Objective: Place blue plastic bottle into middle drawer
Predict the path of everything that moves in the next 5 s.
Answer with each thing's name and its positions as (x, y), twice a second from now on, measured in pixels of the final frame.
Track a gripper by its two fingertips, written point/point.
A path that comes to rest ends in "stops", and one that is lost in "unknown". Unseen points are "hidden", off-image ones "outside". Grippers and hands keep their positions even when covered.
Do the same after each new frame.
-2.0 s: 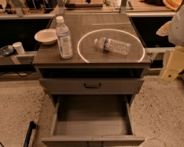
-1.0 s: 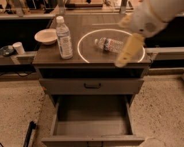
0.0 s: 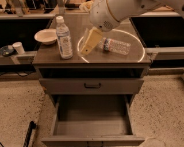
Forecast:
blue-tinted plastic bottle with white label: (64, 39) (64, 39) (64, 39) (64, 39) (64, 39) (60, 40) (59, 41) (58, 43) (60, 53) (65, 65) (70, 73)
robot gripper with yellow fingers: (80, 55)/(80, 7) (76, 53)/(76, 6) (70, 52)/(73, 8) (62, 51)/(70, 12) (55, 50)/(66, 16) (51, 46)/(58, 26) (50, 43)/(56, 30) (52, 46)/(58, 30) (56, 60)/(60, 39) (62, 72)/(65, 50) (66, 81)/(68, 59)

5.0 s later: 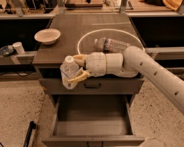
blue-tinted plastic bottle with white label: (70, 73) (91, 90) (95, 96) (95, 101) (95, 108) (93, 113) (89, 114) (86, 119) (85, 122) (85, 121) (85, 119)
robot gripper with yellow fingers: (66, 81)/(68, 59) (87, 97)/(87, 77) (92, 102)/(91, 84) (92, 107)/(92, 89) (92, 114)/(91, 98) (91, 120)/(90, 103) (87, 120)/(87, 104) (83, 125)/(83, 110) (81, 126)/(82, 113) (81, 126)/(82, 113) (80, 124)/(83, 110)

